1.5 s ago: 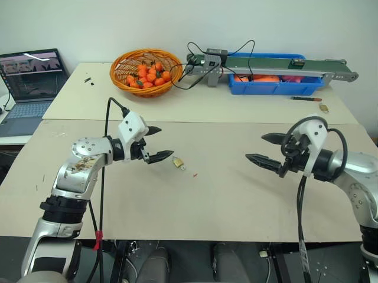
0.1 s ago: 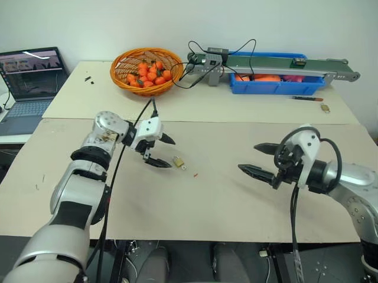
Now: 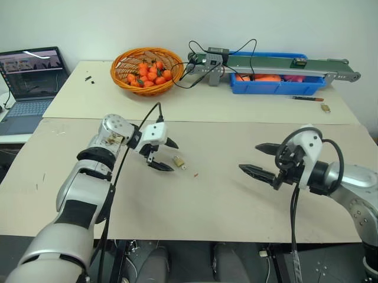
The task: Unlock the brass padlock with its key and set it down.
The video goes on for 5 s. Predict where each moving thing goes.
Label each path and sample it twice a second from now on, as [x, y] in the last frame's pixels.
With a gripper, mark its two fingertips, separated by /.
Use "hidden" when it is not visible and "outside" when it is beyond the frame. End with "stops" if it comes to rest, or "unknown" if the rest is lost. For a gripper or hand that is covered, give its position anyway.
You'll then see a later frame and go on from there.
brass padlock: [178, 162] [178, 162] [178, 162] [179, 161] [178, 160] [178, 159] [178, 159] [178, 159] [178, 158] [180, 153] [180, 158]
small silver key: [183, 167] [183, 167] [183, 167] [184, 167] [183, 167] [181, 166] [181, 166] [181, 166] [181, 164] [185, 156] [187, 160]
left gripper: [179, 149]/[174, 170] [181, 150]/[176, 172] [183, 152]/[179, 173] [183, 155]/[180, 168] [182, 156]/[180, 166] [180, 156]/[179, 165] [180, 156]/[178, 165] [180, 156]/[178, 165] [180, 154]/[178, 163] [181, 148]/[180, 158] [179, 150]/[181, 166]
right gripper: [255, 147]/[239, 166] [261, 147]/[243, 166] [267, 148]/[247, 166] [269, 145]/[249, 163] [272, 143]/[251, 160] [271, 143]/[251, 160] [273, 141]/[251, 159] [273, 140]/[252, 157] [272, 140]/[251, 158] [269, 141]/[248, 158] [268, 142]/[247, 159]

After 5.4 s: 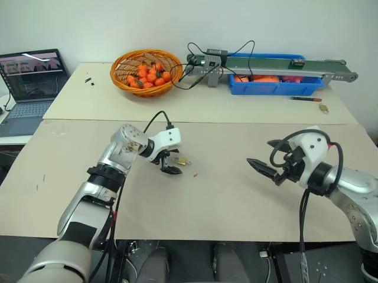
brass padlock: [181, 161] [181, 161] [181, 161] [181, 161] [184, 162] [186, 162] [198, 158] [202, 152] [207, 148] [211, 148] [212, 148]
small silver key: [189, 163] [189, 163] [189, 163] [189, 163] [192, 163] [194, 163] [207, 159] [211, 153] [217, 148] [220, 147] [221, 147]
left gripper: [179, 152]/[182, 173] [175, 152]/[172, 174] [179, 151]/[178, 172] [182, 151]/[181, 170] [184, 155]/[184, 168] [186, 159]/[186, 166] [198, 154]/[197, 162] [203, 147]/[202, 156] [209, 143]/[208, 152] [213, 143]/[212, 152] [214, 142]/[213, 152]
right gripper: [267, 142]/[246, 159] [267, 142]/[246, 159] [267, 143]/[247, 160] [269, 144]/[248, 160] [269, 144]/[248, 161] [269, 144]/[248, 161] [261, 145]/[242, 156] [236, 148]/[222, 152] [224, 149]/[216, 151] [220, 148]/[217, 147] [220, 147]/[218, 145]

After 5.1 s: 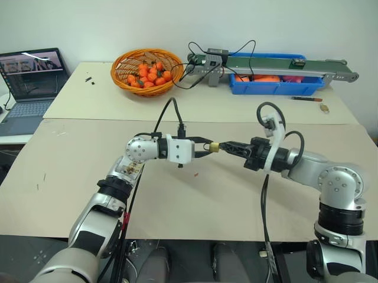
right gripper: [220, 147]/[219, 145] [220, 143]/[218, 141] [219, 138]/[216, 137] [218, 132]/[212, 134] [218, 127]/[210, 131] [233, 140]/[224, 144] [229, 143]/[223, 146] [227, 144]/[224, 144] [225, 145]/[223, 144] [223, 145]/[221, 144] [221, 143]/[220, 142]

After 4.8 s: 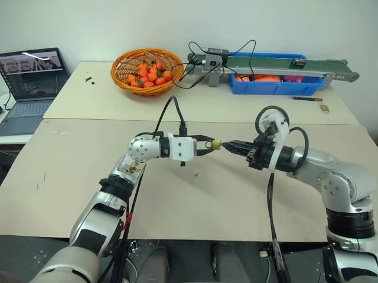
brass padlock: [214, 144] [210, 140] [209, 141] [208, 142] [208, 138] [214, 134] stops
small silver key: [223, 144] [220, 140] [218, 141] [217, 142] [216, 139] [224, 135] stops
left gripper: [215, 139]/[215, 149] [211, 136]/[211, 146] [210, 137]/[210, 147] [209, 138]/[208, 148] [208, 133]/[207, 143] [215, 129]/[214, 139] [219, 128]/[218, 139] stops
right gripper: [223, 145]/[221, 144] [219, 140]/[217, 140] [218, 141]/[216, 140] [217, 142]/[215, 141] [216, 140]/[214, 139] [218, 150]/[213, 150] [224, 151]/[216, 152] [223, 141]/[215, 144] [221, 136]/[211, 138] [219, 136]/[214, 136] [219, 135]/[211, 137]

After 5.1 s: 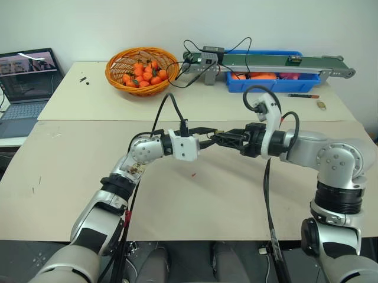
brass padlock: [216, 134] [216, 134] [216, 134] [218, 134] [228, 135] [234, 131] [228, 129] [215, 136] [213, 136] [217, 136] [220, 140]
small silver key: [226, 135] [226, 135] [226, 134] [228, 135] [238, 135] [245, 132] [239, 130] [226, 137] [225, 137] [227, 136] [230, 141]
left gripper: [218, 130]/[217, 140] [218, 130]/[217, 140] [217, 127]/[217, 141] [214, 118]/[217, 144] [199, 119]/[205, 134] [195, 129]/[199, 133] [203, 135]/[205, 137] [212, 136]/[214, 139] [216, 139]/[218, 142] stops
right gripper: [220, 135]/[210, 137] [220, 135]/[209, 137] [216, 136]/[214, 135] [218, 136]/[216, 135] [228, 137]/[226, 136] [234, 134]/[233, 133] [228, 132]/[226, 131] [216, 138]/[213, 138] [214, 138]/[212, 138] [217, 138]/[215, 137] [220, 142]/[218, 141]

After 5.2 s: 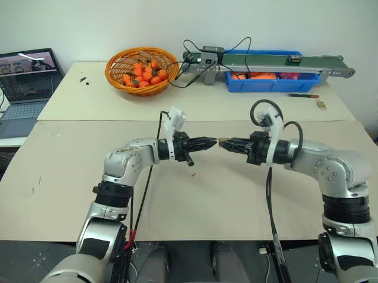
brass padlock: [221, 141] [224, 137] [223, 141] [224, 146] [223, 150] [216, 153] [211, 159] [210, 164] [208, 170] stops
small silver key: [232, 143] [234, 138] [234, 143] [234, 148] [234, 153] [226, 156] [221, 161] [219, 167] [217, 172] stops
left gripper: [216, 140]/[217, 142] [215, 140]/[217, 141] [215, 137]/[217, 139] [209, 126]/[212, 127] [200, 123]/[202, 125] [190, 138]/[192, 140] [186, 147]/[187, 149] [189, 146]/[190, 148] [192, 146]/[194, 147] [187, 146]/[188, 148] [180, 147]/[182, 149]
right gripper: [221, 144]/[219, 143] [224, 140]/[222, 139] [224, 145]/[221, 144] [225, 150]/[223, 149] [225, 154]/[223, 153] [217, 156]/[215, 155] [211, 161]/[210, 160] [209, 167]/[207, 166] [206, 172]/[204, 171] [226, 162]/[219, 168] [247, 149]/[235, 165]

